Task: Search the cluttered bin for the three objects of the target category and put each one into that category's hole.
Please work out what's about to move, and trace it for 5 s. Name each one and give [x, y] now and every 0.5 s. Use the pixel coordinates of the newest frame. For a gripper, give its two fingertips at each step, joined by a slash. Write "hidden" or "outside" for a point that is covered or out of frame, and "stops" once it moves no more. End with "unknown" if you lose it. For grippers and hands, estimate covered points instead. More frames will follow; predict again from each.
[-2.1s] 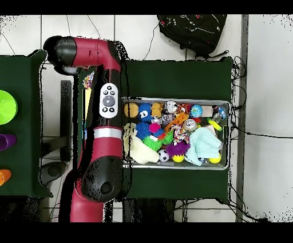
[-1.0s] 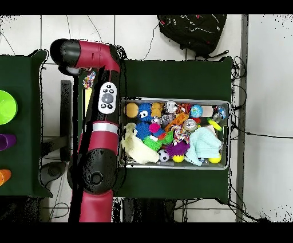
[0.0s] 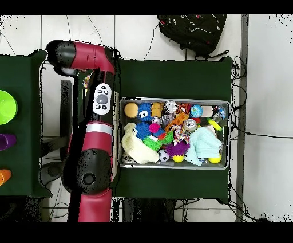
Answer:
gripper: [76, 66]/[85, 68] [69, 71]/[78, 73] [71, 72]/[80, 74] [74, 71]/[82, 73] [74, 67]/[82, 69] [74, 66]/[83, 69] [77, 68]/[86, 71] [79, 68]/[88, 71] [82, 71]/[91, 75] [86, 75]/[95, 78] [86, 73]/[94, 75]

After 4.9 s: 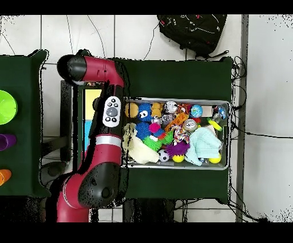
multicolored rope toy: [90, 79] [90, 77] hidden hidden hidden hidden [86, 74] [82, 70] [76, 66] [71, 63] [61, 60]
gripper: [86, 73]/[94, 76] [85, 71]/[94, 74] [86, 72]/[91, 73] [86, 70]/[86, 70] [85, 70]/[85, 70] [85, 69]/[85, 69] [83, 66]/[83, 66] [79, 63]/[79, 63] [73, 57]/[73, 57] [71, 56]/[71, 56] [65, 59]/[65, 59]

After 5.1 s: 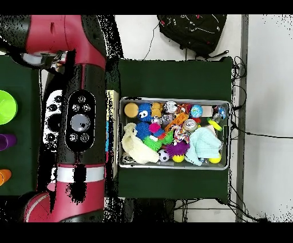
multicolored rope toy: [59, 59] [55, 58] [50, 64] [43, 72] [49, 76] [57, 78] [66, 81] [75, 85] [78, 87] hidden hidden
gripper: [61, 57]/[61, 57] [58, 54]/[58, 54] [54, 66]/[54, 66] [51, 72]/[51, 72] [52, 71]/[52, 71] [59, 66]/[59, 66] [68, 71]/[68, 71] [77, 77]/[77, 77] [79, 75]/[79, 75] [85, 73]/[85, 73] [80, 72]/[80, 72]

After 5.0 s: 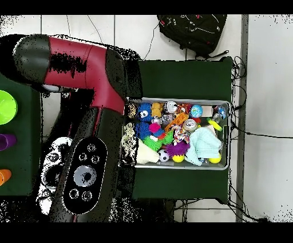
gripper: [82, 72]/[82, 72] [63, 74]/[63, 74] [54, 78]/[54, 78] [65, 84]/[65, 84] [84, 87]/[84, 87] [88, 90]/[88, 90] [88, 92]/[88, 92] [91, 93]/[91, 93] [94, 94]/[94, 94] [97, 96]/[97, 96] [97, 99]/[97, 99]

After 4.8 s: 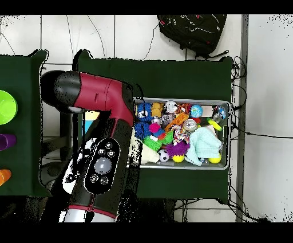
gripper: [98, 98]/[98, 98] [96, 100]/[96, 100] [95, 99]/[95, 99] [94, 98]/[97, 99] [91, 95]/[100, 99] [91, 95]/[100, 99] [91, 95]/[100, 99] [91, 95]/[100, 99] [95, 96]/[95, 96] stops

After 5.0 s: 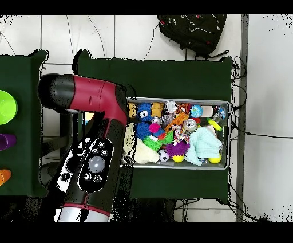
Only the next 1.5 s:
gripper: [95, 96]/[95, 96] [98, 95]/[98, 95] [99, 91]/[99, 91] [96, 88]/[96, 88]

